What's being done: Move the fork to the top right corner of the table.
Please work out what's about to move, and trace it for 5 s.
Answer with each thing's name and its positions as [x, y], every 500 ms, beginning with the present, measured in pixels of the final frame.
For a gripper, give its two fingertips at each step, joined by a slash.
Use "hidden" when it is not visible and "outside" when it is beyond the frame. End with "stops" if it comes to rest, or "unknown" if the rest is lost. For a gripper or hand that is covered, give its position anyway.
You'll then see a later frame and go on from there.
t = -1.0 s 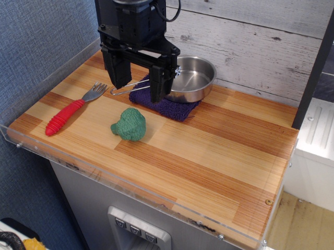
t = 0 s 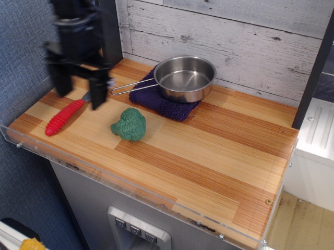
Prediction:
fork with red handle: [75, 108] [75, 108] [75, 108] [70, 108] [66, 108] [70, 92] [102, 67] [180, 89] [217, 99] [246, 124] [259, 129]
black robot gripper: [63, 95]/[97, 109] [42, 99]/[73, 111] [38, 105]/[68, 115] [44, 111]/[67, 119] [50, 118]/[66, 123] [53, 103]/[71, 108] [80, 78]/[102, 85] [163, 103]/[184, 109] [201, 114]/[221, 120] [231, 135]/[252, 143] [243, 140]/[268, 147]

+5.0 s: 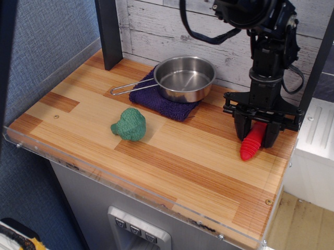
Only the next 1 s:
black robot gripper: [243, 140]/[268, 147] [209, 119]/[250, 128] [164, 96]/[206, 112]

